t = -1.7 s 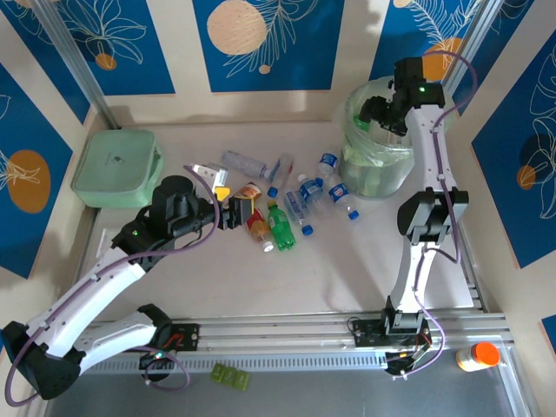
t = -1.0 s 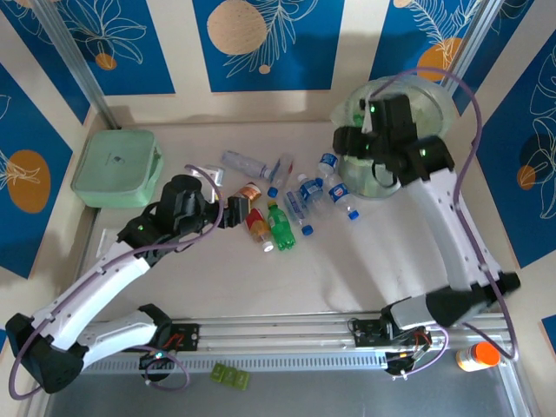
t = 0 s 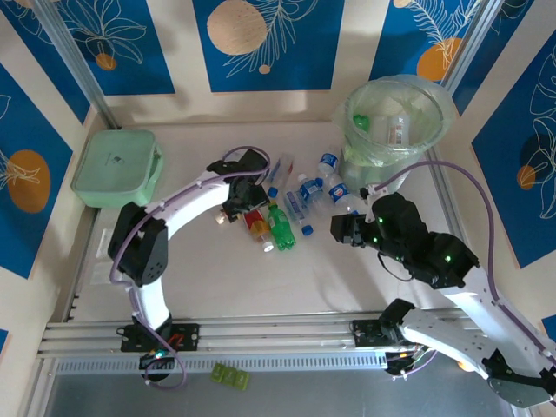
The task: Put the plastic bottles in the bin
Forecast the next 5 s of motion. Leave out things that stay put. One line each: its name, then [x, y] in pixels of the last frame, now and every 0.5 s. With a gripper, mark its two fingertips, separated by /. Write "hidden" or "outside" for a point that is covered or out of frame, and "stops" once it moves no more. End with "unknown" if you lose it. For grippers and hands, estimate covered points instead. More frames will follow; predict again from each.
red-labelled tea bottle: [259, 229] [256, 231] [254, 233] [255, 228] [263, 214] [271, 202] [276, 201] [279, 198] [288, 191] [303, 182] [314, 175]
robot's left gripper: [239, 215]/[259, 204] [239, 219]/[258, 208] [243, 219]/[257, 210] [235, 218]/[249, 210] [243, 196]/[257, 190] [263, 175]/[270, 172] [273, 173]/[275, 168] [277, 173]/[277, 167] [279, 174]/[277, 165] [251, 172]/[264, 173] [228, 185]/[252, 188]
robot's right gripper: [336, 219]/[357, 217] [346, 222]/[368, 220] [346, 223]/[368, 221] [341, 226]/[362, 224] [315, 226]/[336, 224] [292, 212]/[309, 208] [277, 204]/[288, 200] [278, 199]/[286, 198] [279, 199]/[283, 198] [288, 199]/[295, 199] [325, 162]/[340, 164]

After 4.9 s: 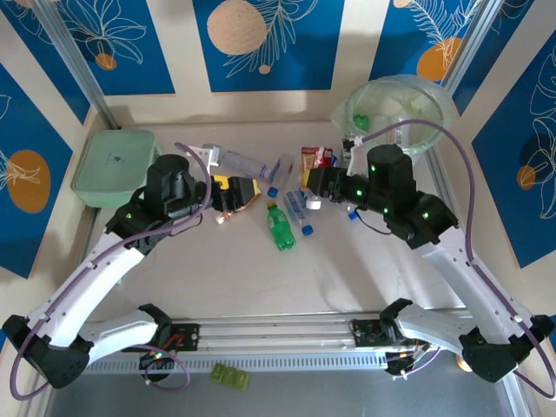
red-labelled tea bottle: [314, 175] hidden hidden [402, 118] [400, 127] [400, 134] [402, 138] [404, 140] stops
robot's left gripper: [232, 180]/[255, 183] [231, 193]/[255, 196] [234, 196]/[257, 198] [234, 196]/[257, 198] [234, 196]/[258, 199] [233, 196]/[258, 198] [231, 195]/[257, 197] [226, 192]/[253, 194] [225, 195]/[251, 196] [249, 218]/[273, 210] [265, 224]/[286, 214]
robot's right gripper: [309, 175]/[322, 176] [368, 121]/[386, 125] [402, 106]/[419, 110] [392, 119]/[407, 121] [394, 130]/[410, 133] [388, 135]/[411, 138] [391, 118]/[420, 123] [376, 111]/[403, 114] [338, 169]/[363, 168] [329, 219]/[350, 218] [335, 231]/[355, 229]

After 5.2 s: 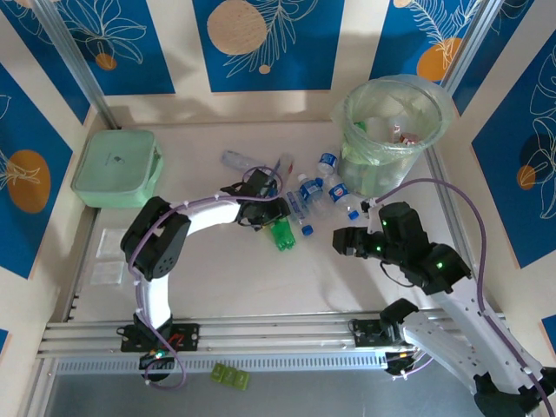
green bottle with yellow cap: [280, 227] [275, 230] [278, 225] [281, 218] [284, 213] [310, 193] [336, 173] [379, 126] [393, 101] [388, 122] [388, 132]
robot's left gripper: [270, 223]/[286, 215] [266, 224]/[280, 218] [268, 200]/[278, 200] [281, 193]/[282, 197] [286, 196]/[285, 201] [288, 197]/[286, 206] [237, 181]/[258, 192] [233, 193]/[256, 204] stops
robot's right gripper: [336, 235]/[356, 233] [335, 234]/[356, 233] [321, 230]/[337, 226] [291, 229]/[304, 219] [283, 224]/[288, 216] [286, 224]/[289, 218] [312, 204]/[323, 203] [375, 129]/[390, 137] [393, 93]/[406, 101] [379, 131]/[394, 136] [372, 138]/[395, 144]

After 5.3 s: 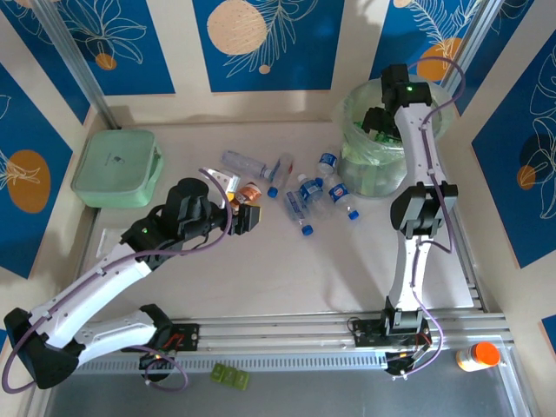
brown coffee bottle: [239, 202] [239, 202] [239, 202] [239, 202] [239, 202] [242, 205] [246, 210] [249, 209] [255, 194] [272, 186] [282, 186]
robot's left gripper: [233, 195]/[257, 206] [230, 194]/[255, 204] [228, 196]/[255, 205] [226, 190]/[251, 191] [235, 192]/[257, 195] [240, 194]/[256, 197] [246, 199]/[264, 202] [252, 201]/[265, 204] [255, 176]/[268, 175] [273, 167]/[279, 161] [286, 168]/[287, 162]
robot's right gripper: [373, 132]/[401, 139] [377, 115]/[407, 122] [331, 173]/[358, 170] [310, 215]/[331, 210] [312, 228]/[331, 222] [311, 227]/[328, 223] [309, 227]/[327, 224] [310, 227]/[327, 224] [310, 226]/[327, 224] [298, 209]/[312, 207] [285, 185]/[294, 186]

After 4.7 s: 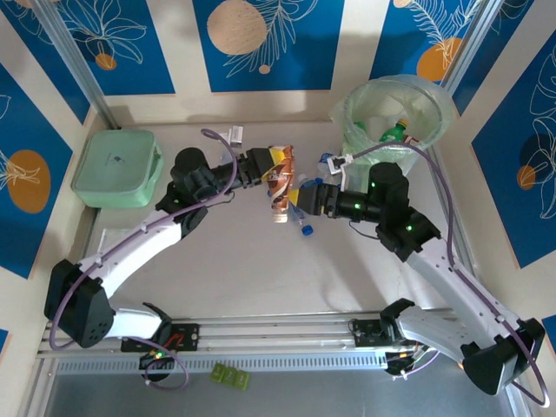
brown coffee bottle: [281, 182] [283, 189] [281, 188] [317, 158] [353, 128] [387, 97] [388, 108] [381, 122] [376, 126] stops
robot's left gripper: [281, 162]/[283, 157] [285, 169]/[286, 164] [283, 168]/[284, 163] [269, 170]/[278, 169] [241, 178]/[261, 185] [241, 197]/[263, 205] [242, 194]/[264, 203] [243, 195]/[264, 203] [241, 194]/[263, 202] [236, 193]/[260, 200] [235, 199]/[261, 195]
robot's right gripper: [290, 194]/[303, 195] [282, 183]/[287, 185] [281, 182]/[285, 183] [289, 186]/[293, 186] [338, 145]/[347, 146] [384, 94]/[396, 98] [385, 105]/[398, 110] [372, 120]/[391, 126] [374, 111]/[399, 119] [340, 125]/[367, 126] [332, 191]/[357, 190]

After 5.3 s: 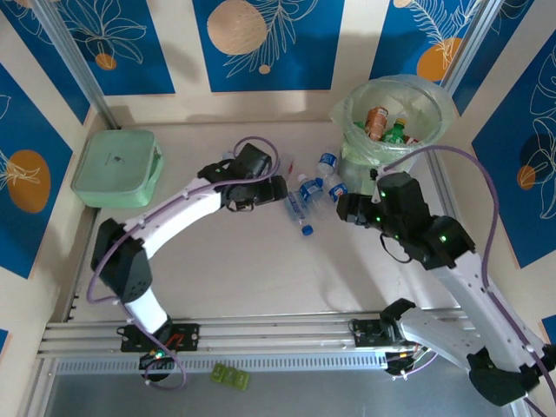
clear water bottle with blue cap: [297, 210] [297, 211] [296, 211] [295, 212] [290, 216] [280, 207] [282, 205] [288, 204] [289, 205] [290, 207] [299, 207]
robot's left gripper: [254, 200]/[281, 193] [269, 199]/[294, 189] [276, 200]/[301, 191] [277, 205]/[297, 198] [279, 204]/[293, 199] [268, 194]/[285, 189] [282, 186]/[292, 186] [292, 175]/[291, 176] [290, 176]/[289, 178] [290, 177]/[289, 180] [271, 176]/[279, 184]
robot's right gripper: [344, 200]/[369, 202] [360, 211]/[384, 214] [360, 216]/[384, 219] [358, 219]/[381, 221] [356, 220]/[378, 222] [337, 221]/[357, 220] [314, 216]/[326, 215] [303, 217]/[306, 211] [292, 212]/[294, 207] [290, 208]/[291, 205] [298, 208]/[301, 206]

